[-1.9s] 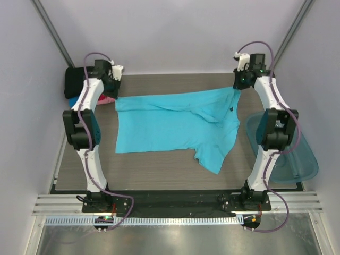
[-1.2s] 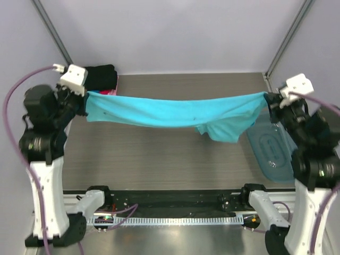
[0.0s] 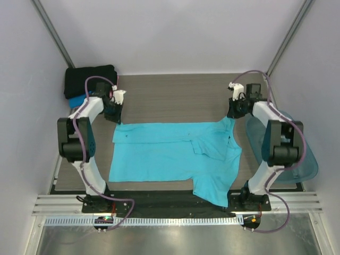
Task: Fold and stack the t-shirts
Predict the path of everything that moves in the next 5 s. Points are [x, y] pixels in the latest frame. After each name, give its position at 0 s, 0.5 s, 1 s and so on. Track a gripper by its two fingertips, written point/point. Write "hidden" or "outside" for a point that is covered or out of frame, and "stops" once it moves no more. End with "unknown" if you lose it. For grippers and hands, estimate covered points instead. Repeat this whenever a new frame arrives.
turquoise t-shirt: [181, 155] [181, 131] [182, 125] stops
robot's left gripper: [120, 123]/[120, 123] [122, 104]/[122, 104] [121, 93]/[126, 94] [123, 107]/[123, 107] [119, 138]/[123, 140] [115, 137]/[120, 139] [110, 137]/[115, 138] [108, 141]/[113, 143] [110, 146]/[116, 145] [113, 147]/[118, 146] [116, 149]/[119, 148]
robot's right gripper: [229, 115]/[229, 115] [230, 97]/[230, 97] [231, 91]/[237, 90] [228, 99]/[233, 96] [220, 153]/[222, 146] [223, 169]/[223, 159] [221, 172]/[219, 165] [219, 170]/[219, 170] [220, 157]/[220, 157] stops

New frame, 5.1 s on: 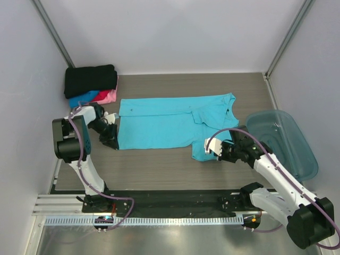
turquoise t-shirt: [181, 124] [180, 123] [180, 117] [179, 114] stops
robot's left gripper: [117, 149]/[119, 148] [117, 140]/[117, 140] [118, 125]/[118, 125] [118, 116]/[118, 116] [118, 115]/[118, 115] [122, 110]/[126, 110] [126, 116]/[129, 116] [126, 120]/[129, 120] [126, 120]/[129, 120] [126, 120]/[128, 120] [122, 119]/[126, 121]
robot's right gripper: [221, 155]/[221, 155] [222, 145]/[222, 144] [226, 115]/[226, 115] [222, 96]/[222, 96] [219, 90]/[219, 90] [217, 87]/[223, 83] [208, 111]/[212, 107] [205, 113]/[209, 109] [204, 113]/[205, 112] [201, 106]/[201, 106] [192, 106]/[196, 101]

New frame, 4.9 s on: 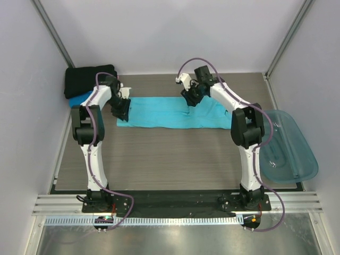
turquoise t-shirt: [178, 113] [178, 113] [178, 113] [178, 114] [175, 119] [170, 124] [170, 124] [170, 123] [171, 126] stops
robot's left gripper: [124, 120]/[128, 120] [115, 121]/[119, 124] [119, 123]/[121, 128] [120, 129]/[120, 129] [115, 152]/[115, 152] [112, 152]/[112, 152] [114, 152]/[114, 152] [150, 164]/[150, 164] [187, 159]/[188, 163] [148, 121]/[151, 123] [137, 148]/[137, 148]
robot's right gripper: [189, 105]/[192, 100] [199, 103]/[203, 98] [201, 108]/[205, 102] [205, 111]/[209, 106] [224, 101]/[229, 98] [217, 106]/[222, 104] [215, 110]/[215, 110] [200, 89]/[201, 89] [181, 78]/[188, 73] [206, 61]/[217, 60] [177, 153]/[181, 145]

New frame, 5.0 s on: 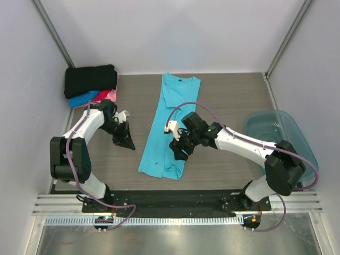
turquoise t-shirt: [171, 126] [171, 126] [171, 126] [171, 126] [171, 126] [171, 126] [171, 126] [171, 126] [174, 120] [175, 112] [176, 109]
robot's left gripper: [135, 148]/[135, 148] [124, 139]/[124, 139] [119, 138]/[121, 136] [119, 148]/[127, 140] [128, 160]/[131, 156] [132, 166]/[136, 163] [137, 170]/[140, 167] [140, 169]/[140, 169] [143, 154]/[143, 154] [150, 125]/[150, 125] [157, 112]/[157, 112]
robot's right gripper: [176, 158]/[179, 148] [170, 172]/[170, 163] [167, 172]/[167, 171] [166, 171]/[167, 163] [185, 169]/[190, 171] [179, 168]/[184, 172] [176, 173]/[181, 176] [179, 178]/[180, 178] [189, 163]/[189, 163] [187, 137]/[187, 137] [188, 122]/[188, 122]

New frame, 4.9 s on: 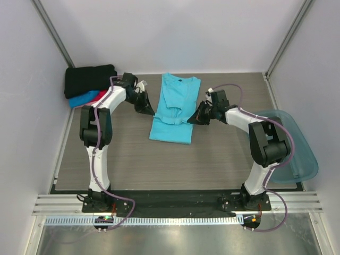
robot's left gripper: [155, 114]/[155, 114] [158, 111]/[158, 111] [156, 109]/[159, 108] [145, 125]/[153, 122] [149, 139]/[154, 136] [151, 138]/[156, 135] [154, 137]/[154, 137] [157, 138]/[157, 138] [156, 138]/[156, 138] [155, 129]/[155, 129] [158, 111]/[158, 111]
robot's right gripper: [188, 122]/[189, 122] [189, 122]/[189, 122] [189, 116]/[193, 118] [194, 126]/[200, 131] [189, 137]/[194, 143] [186, 138]/[191, 144] [188, 141]/[189, 142] [196, 139]/[196, 139] [198, 134]/[198, 134] [199, 121]/[199, 121] [196, 105]/[196, 105]

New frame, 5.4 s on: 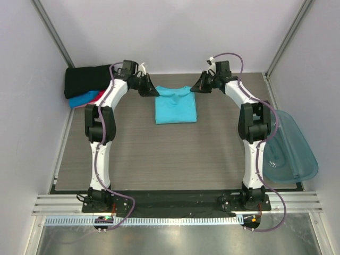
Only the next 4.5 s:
turquoise t-shirt: [175, 106] [175, 102] [175, 102] [175, 102] [176, 102] [176, 101] [175, 101] [171, 100] [158, 99] [145, 98]
robot's left gripper: [159, 95]/[159, 95] [148, 89]/[156, 86] [147, 102]/[154, 96] [154, 105]/[159, 100] [161, 103]/[161, 102] [161, 102]/[161, 102] [161, 101]/[161, 101] [156, 101]/[156, 101] [143, 99]/[143, 99] [131, 92]/[131, 92]
robot's right gripper: [192, 91]/[192, 91] [189, 82]/[193, 83] [189, 92]/[193, 93] [187, 103]/[191, 103] [187, 99]/[195, 100] [193, 95]/[202, 97] [191, 98]/[196, 100] [187, 100]/[187, 100] [171, 99]/[171, 99] [165, 94]/[170, 96]

